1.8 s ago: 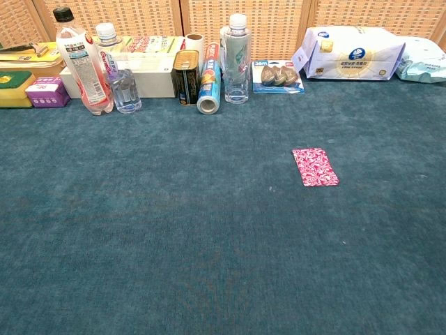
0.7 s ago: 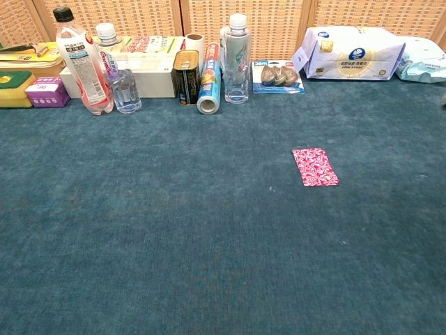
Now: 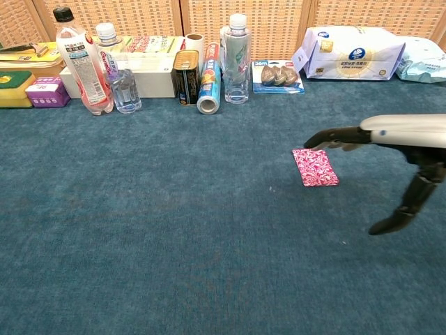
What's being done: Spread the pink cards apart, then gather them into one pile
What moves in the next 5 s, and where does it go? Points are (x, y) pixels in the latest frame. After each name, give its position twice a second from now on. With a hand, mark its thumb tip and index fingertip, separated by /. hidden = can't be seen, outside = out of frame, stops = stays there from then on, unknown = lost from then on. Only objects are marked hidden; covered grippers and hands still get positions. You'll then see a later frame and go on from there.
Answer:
pink patterned card: (315, 167) (315, 167) (320, 165) (335, 161) (349, 156) (354, 155) (358, 155) (358, 155) (358, 155) (355, 154) (352, 151)
pink patterned card: (316, 167) (316, 167) (318, 166) (322, 164) (323, 164) (323, 164) (323, 164) (323, 164) (325, 163) (328, 154) (328, 146)
five-fingered robot hand: (371, 231)/(305, 146) (345, 228)/(295, 155) (335, 223)/(295, 160) (351, 216)/(313, 154) (368, 206)/(332, 147) (377, 198)/(344, 140) (366, 204)/(330, 144) (356, 217)/(315, 154) (361, 222)/(317, 158) (358, 210)/(320, 150) (352, 199)/(320, 142)

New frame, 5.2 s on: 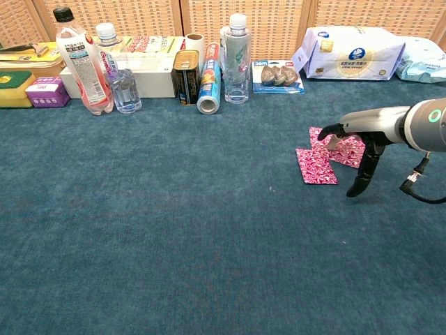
pink patterned card: (350, 150) (346, 147) (348, 144) (346, 144) (353, 145) (366, 143) stops
pink patterned card: (327, 143) (328, 137) (321, 133) stops
five-fingered robot hand: (349, 195)/(319, 139) (345, 184)/(320, 131) (334, 176)/(311, 124) (353, 182)/(328, 128) (374, 186)/(347, 133) (400, 181)/(374, 129) (386, 179)/(356, 124) (359, 187)/(329, 128) (379, 188)/(350, 132) (394, 193)/(360, 136) (390, 185)/(360, 130)

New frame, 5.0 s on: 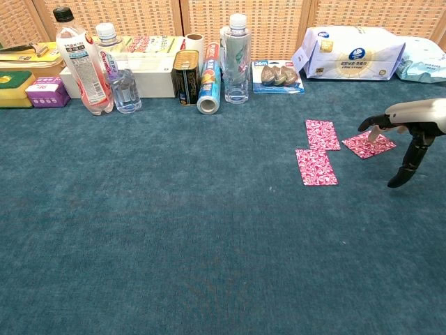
pink patterned card: (369, 143) (372, 149) (376, 155) stops
five-fingered robot hand: (390, 185)/(360, 130) (396, 195)/(361, 140) (411, 201)/(366, 143) (398, 166)/(371, 109) (370, 177)/(355, 124) (325, 188)/(309, 135) (327, 190)/(310, 140) (327, 193)/(309, 144) (325, 196)/(307, 147) (322, 195)/(305, 148) (321, 192)/(306, 147)

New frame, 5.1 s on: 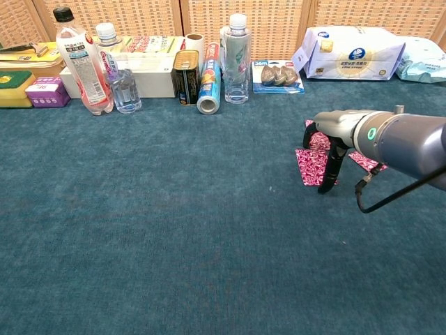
pink patterned card: (316, 167) (316, 167) (316, 167) (316, 166) (318, 162) (321, 156) (348, 137) (361, 141) (365, 146) (375, 144) (382, 144)
five-fingered robot hand: (321, 191)/(306, 147) (320, 192)/(305, 148) (318, 192)/(304, 149) (317, 188)/(303, 147) (319, 181)/(307, 144) (324, 173)/(312, 139) (350, 154)/(343, 121) (357, 156)/(358, 127) (354, 155)/(364, 131) (365, 151)/(376, 128) (372, 151)/(382, 129)

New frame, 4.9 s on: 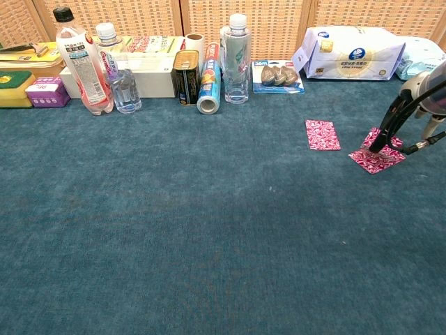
pink patterned card: (381, 143) (384, 148) (387, 149) (384, 152) (384, 153) (380, 158) stops
five-fingered robot hand: (372, 150)/(382, 128) (374, 154)/(385, 133) (376, 156)/(388, 133) (373, 161)/(384, 137) (372, 163)/(384, 137) (369, 165)/(381, 140) (350, 153)/(361, 125) (328, 143)/(336, 105) (320, 153)/(321, 109) (315, 152)/(315, 107) (315, 153)/(313, 112)

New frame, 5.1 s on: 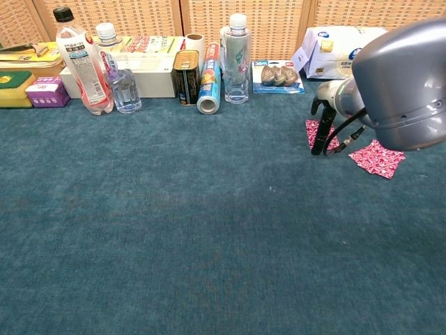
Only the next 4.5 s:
pink patterned card: (323, 135) (323, 135) (323, 137) (327, 130) (345, 122) (369, 133) (380, 139) (387, 143) (387, 147) (385, 147)
five-fingered robot hand: (315, 154)/(313, 114) (315, 154)/(313, 119) (318, 154)/(316, 123) (323, 145)/(322, 115) (338, 136)/(343, 108) (360, 144)/(369, 119) (369, 149)/(380, 125) (375, 152)/(386, 128) (375, 156)/(386, 132) (373, 157)/(385, 133)

